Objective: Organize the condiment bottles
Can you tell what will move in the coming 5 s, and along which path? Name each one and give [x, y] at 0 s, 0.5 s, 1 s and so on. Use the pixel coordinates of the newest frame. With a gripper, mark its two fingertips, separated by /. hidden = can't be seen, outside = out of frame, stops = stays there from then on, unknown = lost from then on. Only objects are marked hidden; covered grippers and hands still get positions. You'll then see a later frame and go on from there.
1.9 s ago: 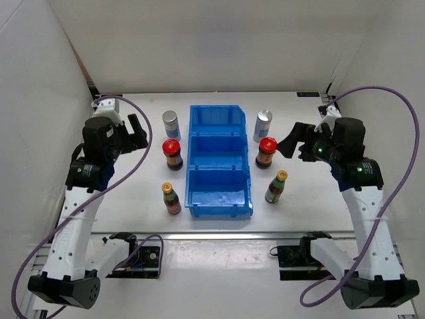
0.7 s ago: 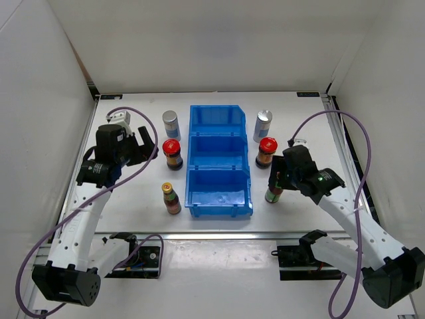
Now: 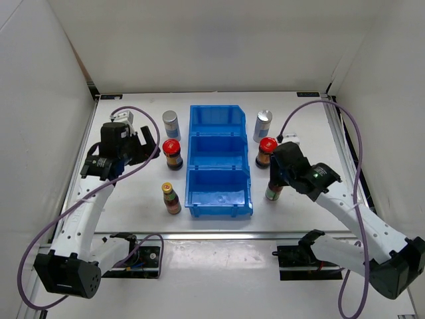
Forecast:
yellow-capped sauce bottle, green label: [276, 184] [252, 176] [236, 180] stops
yellow-capped sauce bottle, reddish label: [171, 198] [171, 198] [171, 198] [171, 198] [171, 198] [171, 198] [171, 198] [169, 196] [166, 194] [180, 171] [199, 171]
robot's left gripper: [138, 155]/[159, 149] [136, 156]/[158, 150] [136, 158]/[155, 153] [147, 155]/[167, 153] [157, 167]/[176, 169] [152, 177]/[173, 174] [159, 186]/[179, 184] [163, 194]/[181, 194] [160, 186]/[171, 186] [170, 154]/[182, 155] [192, 159]/[203, 161]
robot's right gripper: [272, 176]/[283, 175] [247, 168]/[258, 164] [232, 175]/[242, 171] [222, 166]/[245, 158] [235, 137]/[262, 132] [236, 142]/[262, 136] [235, 144]/[262, 138] [236, 147]/[262, 141] [236, 150]/[261, 143] [240, 147]/[266, 141] [256, 145]/[283, 142]

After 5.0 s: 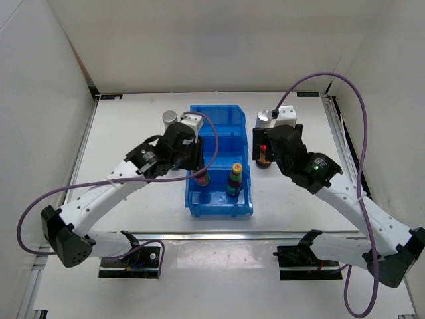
yellow-capped sauce bottle, reddish label: [199, 171] [201, 184] stops
red-lidded jar: [266, 153] [266, 153] [266, 153] [268, 152] [266, 146] [242, 132] [237, 148] [235, 152] stops
robot's left gripper: [192, 159]/[203, 161] [197, 171]/[207, 174] [196, 161]/[218, 166] [154, 146]/[179, 149] [131, 160]/[156, 161] [129, 158]/[154, 158] [127, 158]/[153, 157] [134, 157]/[159, 158] [157, 135]/[180, 136] [157, 141]/[179, 141] [164, 146]/[182, 146]
robot's right gripper: [256, 145]/[283, 142] [264, 144]/[290, 143] [258, 149]/[282, 147] [262, 150]/[281, 151] [260, 149]/[277, 149] [233, 135]/[250, 131] [230, 151]/[246, 147] [230, 140]/[251, 135] [249, 136]/[274, 133] [254, 146]/[279, 142] [254, 148]/[279, 143]

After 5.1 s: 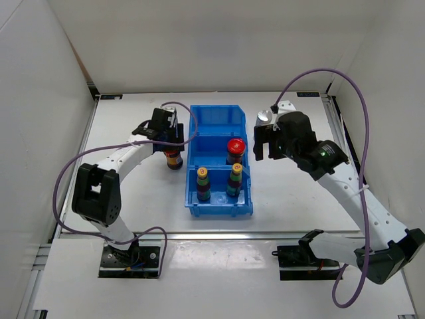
red-lidded jar: [173, 154] [181, 139] [192, 129] [203, 149] stops
silver-lidded white shaker: [262, 126] [262, 126] [262, 126] [262, 126] [262, 126] [262, 126] [262, 126] [262, 126] [262, 126] [249, 109] [237, 112]
robot's left gripper: [165, 148]/[182, 148] [164, 136]/[181, 136] [183, 120]/[201, 121] [198, 141]/[214, 144] [197, 138]/[217, 141] [150, 114]/[175, 115] [129, 159]/[153, 157] [131, 150]/[155, 148] stops
robot's right gripper: [255, 149]/[279, 144] [255, 151]/[280, 146] [255, 152]/[280, 147] [255, 152]/[280, 148] [257, 153]/[282, 148] [260, 136]/[285, 135] [254, 123]/[276, 123] [251, 123]/[272, 123] [257, 125]/[271, 125] [250, 109]/[265, 108] [232, 115]/[245, 112]

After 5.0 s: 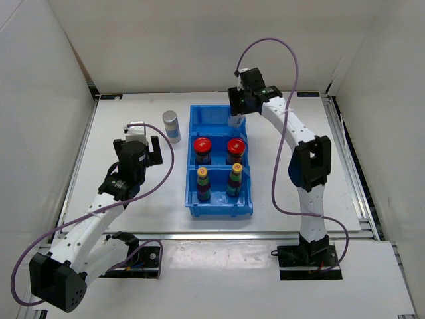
silver-lidded white shaker: [237, 112] [234, 116] [231, 119] stops
silver-lidded white shaker: [171, 126] [171, 126] [171, 126] [171, 126] [171, 126] [169, 125] [190, 91] [206, 112] [205, 118] stops
robot's left gripper: [131, 150]/[155, 148] [131, 150]/[155, 148] [134, 145]/[157, 143] [159, 119]/[178, 117] [161, 124]/[180, 122] [162, 120]/[176, 120] [176, 79]/[191, 80] [200, 105]/[213, 107] [199, 116]/[212, 119] [191, 103]/[211, 106] [123, 124]/[149, 124]
robot's right gripper: [232, 113]/[245, 110] [224, 115]/[244, 111] [249, 84]/[274, 79] [256, 134]/[278, 125] [262, 137]/[285, 126] [261, 139]/[283, 127] [259, 141]/[281, 130] [259, 141]/[281, 130] [260, 144]/[281, 134] [262, 142]/[285, 135] [280, 143]/[308, 142]

